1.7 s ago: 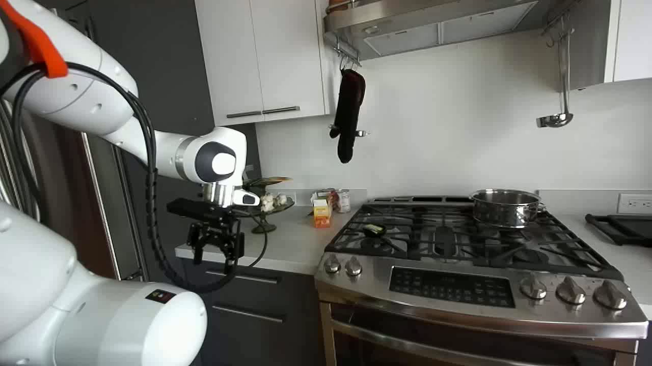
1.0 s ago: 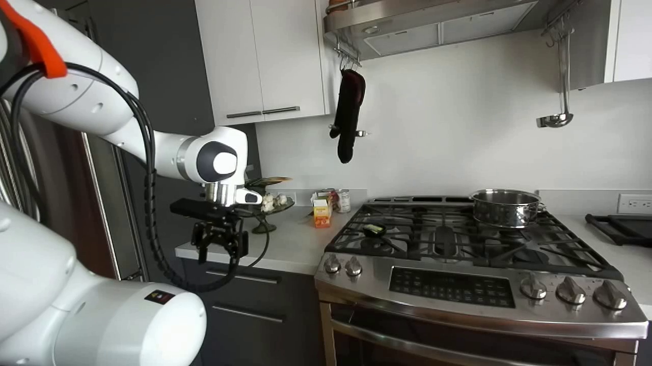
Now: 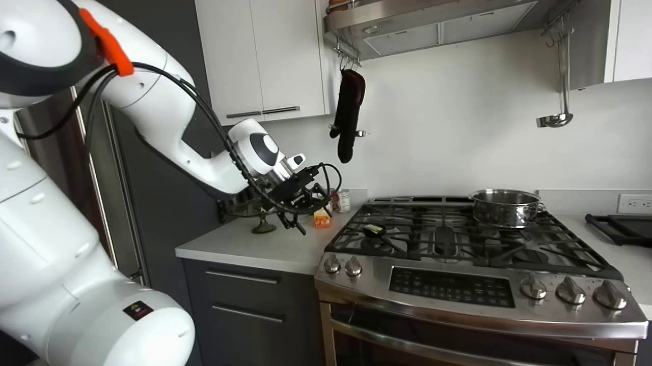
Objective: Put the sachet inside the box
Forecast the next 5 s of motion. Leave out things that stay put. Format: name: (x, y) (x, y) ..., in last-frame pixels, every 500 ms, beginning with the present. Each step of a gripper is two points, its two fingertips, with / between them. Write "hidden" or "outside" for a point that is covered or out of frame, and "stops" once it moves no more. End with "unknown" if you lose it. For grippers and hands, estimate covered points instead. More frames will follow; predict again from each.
green and black sachet: (374, 230) (374, 230) (374, 230) (374, 230) (374, 230) (374, 230) (374, 230) (374, 230) (373, 229) (373, 221) (364, 191)
gripper: (331, 216)/(307, 233) (336, 216)/(313, 234) (347, 214)/(324, 230) (365, 211)/(346, 231) (369, 215)/(357, 231) (367, 221)/(363, 227) (367, 226)/(363, 231) (367, 226)/(365, 229) (366, 226)/(366, 226) (367, 213)/(367, 214) (361, 185)/(361, 185)

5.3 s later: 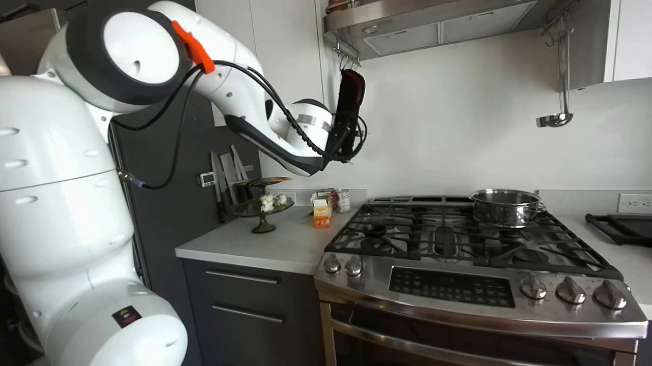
green and black sachet: (349, 163) hidden hidden hidden (305, 181) (307, 181) (310, 180) (313, 186) (319, 189) (322, 191) (323, 194)
gripper: (342, 157)/(342, 157) (312, 144)/(312, 145) (315, 145)/(315, 145) (307, 153)/(307, 153) (299, 173)/(299, 173) (305, 172)/(305, 173) (308, 174)/(308, 174) (309, 183)/(309, 184) (317, 184)/(317, 184) (317, 187)/(317, 187) (315, 190)/(315, 190)

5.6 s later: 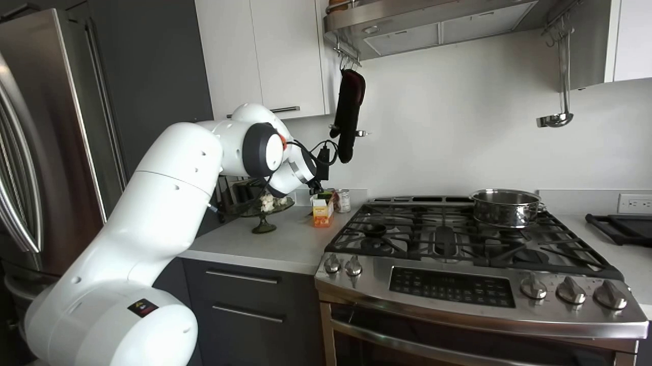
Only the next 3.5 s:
gripper: (322, 192)/(322, 192) (320, 192)/(320, 192) (316, 192)/(316, 193) (315, 184)/(315, 194) (309, 164)/(305, 180) (297, 156)/(286, 169) (300, 154)/(281, 167) (308, 161)/(282, 175)

